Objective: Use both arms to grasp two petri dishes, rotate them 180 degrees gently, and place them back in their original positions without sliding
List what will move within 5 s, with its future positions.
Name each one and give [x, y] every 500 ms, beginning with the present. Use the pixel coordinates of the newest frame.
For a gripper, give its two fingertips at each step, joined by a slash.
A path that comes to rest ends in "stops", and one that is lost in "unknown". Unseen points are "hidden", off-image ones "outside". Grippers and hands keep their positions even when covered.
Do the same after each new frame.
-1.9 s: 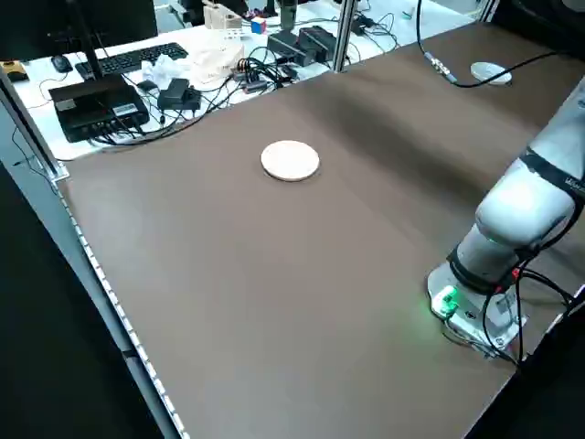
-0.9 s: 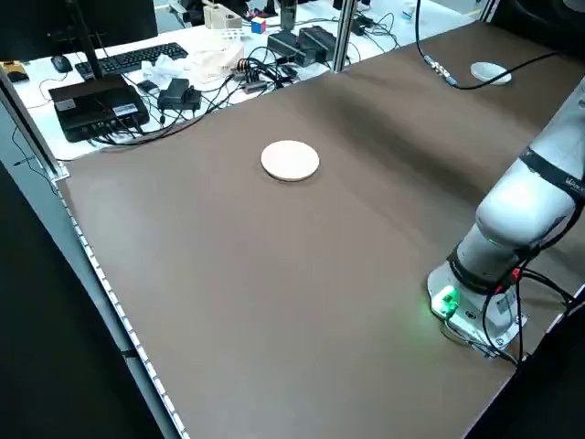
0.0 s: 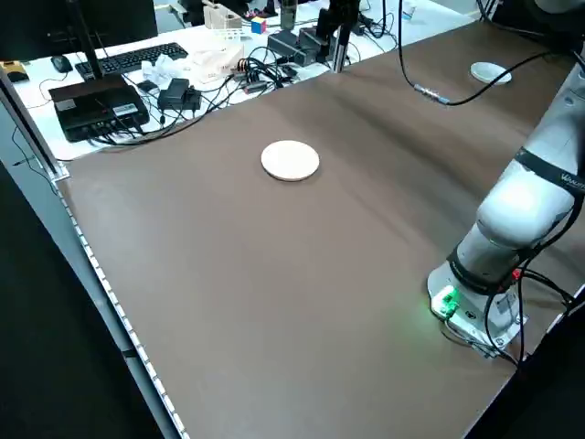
left gripper: [319, 54]/[344, 58] [306, 75]/[333, 80] [293, 95]/[322, 102] [284, 115]/[312, 122] [282, 132]/[305, 141] [283, 147]/[301, 157] [288, 158]/[303, 167] [290, 163]/[303, 171] [293, 168]/[303, 175] [296, 171]/[301, 174] [297, 166]/[300, 168]

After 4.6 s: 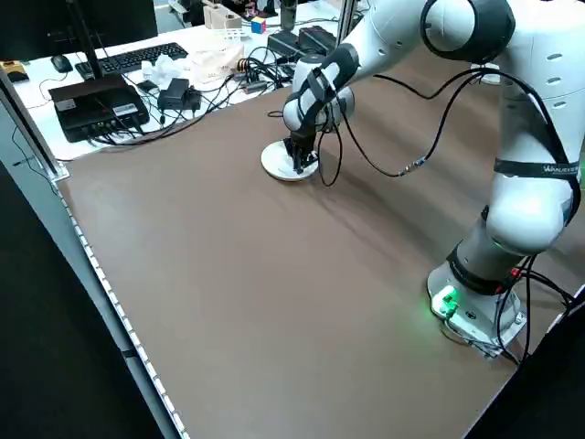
clear petri dish: [287, 162] [286, 157] [284, 152] [285, 148] [286, 143] [291, 143] [295, 146] [292, 156] [290, 163] stops
left gripper: [297, 171]/[301, 174] [297, 165]/[300, 167] [296, 158]/[299, 160] [298, 152]/[301, 154] [300, 146]/[303, 147] [302, 141]/[304, 142] [301, 140]/[302, 141] [294, 149]/[295, 149] [289, 156]/[290, 154] [288, 155]/[291, 152] [289, 146]/[294, 142]

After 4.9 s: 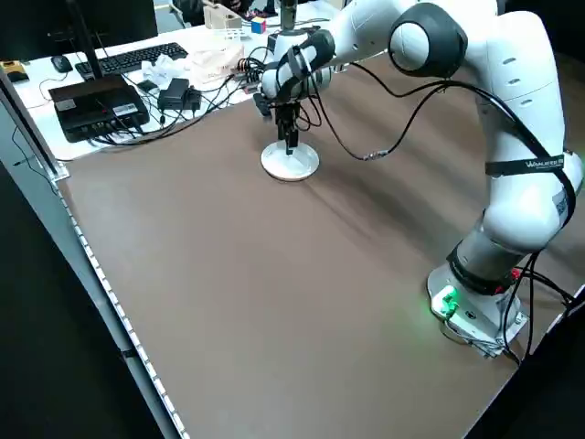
clear petri dish: hidden hidden hidden [491, 71] [491, 70] [489, 63] [487, 55] [489, 62] [491, 69] stops
left gripper: [288, 155]/[292, 150] [292, 122]/[302, 119] [296, 90]/[313, 87] [300, 61]/[323, 59] [300, 48]/[327, 47] outside outside outside outside outside outside
right gripper: outside outside outside outside outside outside [497, 54]/[500, 55] [498, 60]/[501, 61] [498, 66]/[503, 67] [496, 55]/[505, 56] [493, 42]/[507, 42]

